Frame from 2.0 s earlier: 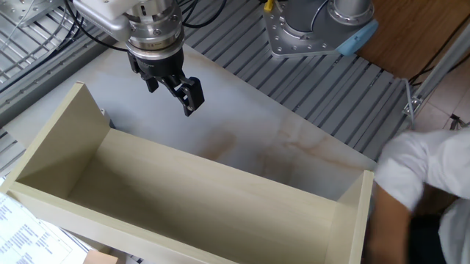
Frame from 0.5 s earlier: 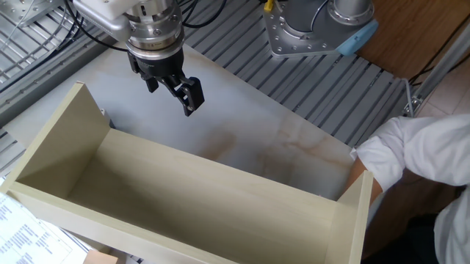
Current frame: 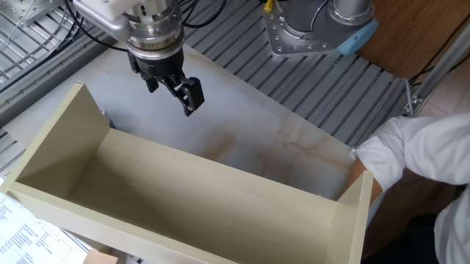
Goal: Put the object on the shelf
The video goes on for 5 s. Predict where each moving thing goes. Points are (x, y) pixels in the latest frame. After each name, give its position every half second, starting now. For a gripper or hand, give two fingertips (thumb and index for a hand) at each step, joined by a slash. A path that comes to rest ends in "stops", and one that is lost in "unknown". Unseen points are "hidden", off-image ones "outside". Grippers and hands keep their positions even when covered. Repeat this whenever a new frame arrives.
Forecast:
grey box with red push button: (90, 122) (90, 122) (90, 122) (90, 122) (90, 122) (90, 122) (90, 122) (90, 122) (90, 122) (95, 119) (104, 115)
human hand: outside outside outside outside (339, 232)/(330, 223) (223, 164)/(216, 156) (175, 148)/(172, 137) (151, 142)/(146, 126) (124, 136)/(115, 113) (119, 134)/(116, 109) (127, 133)/(128, 103)
gripper: (187, 109)/(154, 87) (187, 109)/(154, 87) (185, 107)/(163, 96) (181, 99)/(157, 92) (172, 95)/(149, 88) (163, 97)/(132, 89) (151, 101)/(115, 94) (134, 105)/(98, 99) (122, 114)/(85, 109) (116, 116)/(77, 111) (118, 109)/(77, 105)

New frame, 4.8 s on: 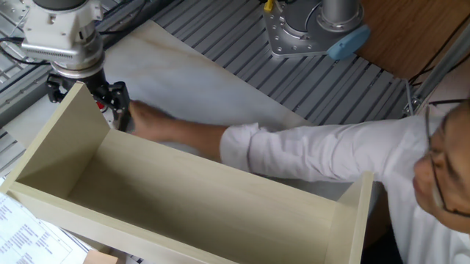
grey box with red push button: (103, 115) (105, 116) (125, 122) (145, 128) (170, 130) (189, 129) (189, 129) (189, 129) (188, 128) (178, 116) (166, 101)
human hand: (126, 133)/(129, 103) (128, 133)/(126, 101) (146, 139)/(144, 105) (163, 145)/(160, 108) (184, 147)/(176, 108) (202, 146)/(190, 107) (202, 146)/(197, 107) (202, 146)/(197, 107) (200, 146)/(197, 106) (186, 133)/(190, 98) (171, 120)/(181, 86)
gripper: (115, 115)/(74, 111) (120, 103)/(81, 98) (123, 104)/(85, 99) (131, 104)/(96, 98) (137, 105)/(102, 97) (134, 106)/(104, 98) (113, 96)/(83, 90) (113, 95)/(86, 90) (117, 100)/(92, 94) (129, 104)/(103, 97) (142, 99)/(116, 94)

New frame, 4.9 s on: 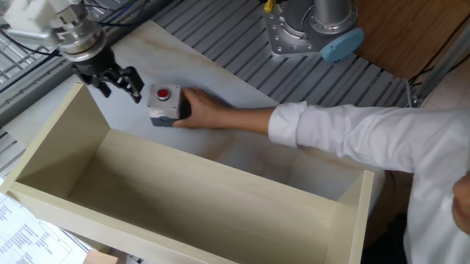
grey box with red push button: (167, 106) (159, 85) (156, 79) (150, 71) (145, 69) (131, 82) (118, 95) (117, 96) (117, 96) (116, 94) (122, 89)
human hand: (173, 125)/(182, 89) (162, 101)/(175, 70) (162, 95)/(174, 65) (155, 87)/(168, 59) (148, 86)/(163, 58) (135, 100)/(151, 72) (126, 115)/(140, 85) (131, 120)/(140, 87) (190, 126)/(188, 115) outside outside
gripper: (137, 100)/(111, 95) (157, 96)/(128, 90) (159, 95)/(125, 91) (154, 77)/(120, 74) (153, 64)/(120, 59) (145, 62)/(112, 57) (141, 75)/(108, 69) (133, 89)/(100, 84) (132, 97)/(99, 91) (114, 98)/(114, 98) (121, 87)/(121, 87)

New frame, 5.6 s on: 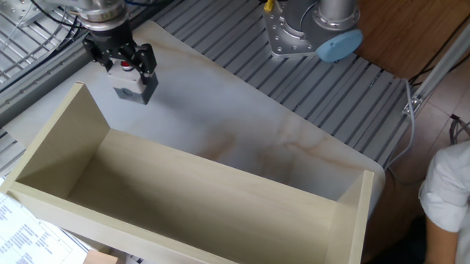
grey box with red push button: (133, 80) (145, 68) (159, 56) (180, 39) (198, 31) (211, 37) (202, 57) (194, 78) (194, 96) (195, 114) (195, 133)
gripper: (131, 81)/(131, 81) (145, 64)/(144, 63) (151, 58)/(151, 58) (180, 25)/(179, 25) (200, 26)/(199, 26) (209, 30)/(208, 30) (208, 40)/(208, 40) (191, 74)/(190, 74) (182, 93)/(181, 93) (189, 110)/(188, 110) (194, 128)/(194, 128)

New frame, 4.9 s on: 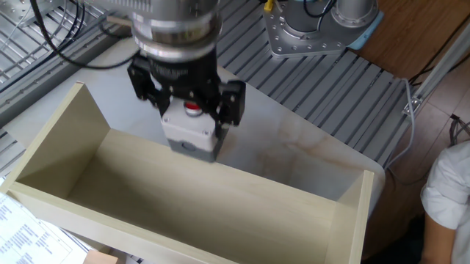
grey box with red push button: (195, 128) (193, 146) (193, 154) (194, 158) (192, 161) (190, 163) (190, 164) (189, 162) stops
gripper: (194, 125)/(194, 125) (194, 146)/(194, 146) (195, 150)/(195, 150) (194, 156)/(193, 156) (204, 161)/(181, 156) (204, 163)/(177, 158) (211, 163)/(168, 156) (218, 158)/(160, 151) (218, 143)/(155, 137) (214, 96)/(156, 92) (187, 65)/(186, 65)

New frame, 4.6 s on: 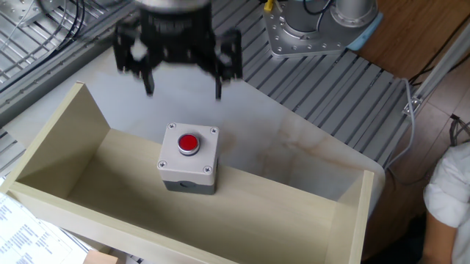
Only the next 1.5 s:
human hand: outside (427, 247)/(405, 236) (295, 149)/(282, 137) (219, 166)/(168, 128)
gripper: (203, 91)/(168, 89) (186, 63)/(185, 63) (162, 55)/(161, 55) (150, 53)/(150, 53)

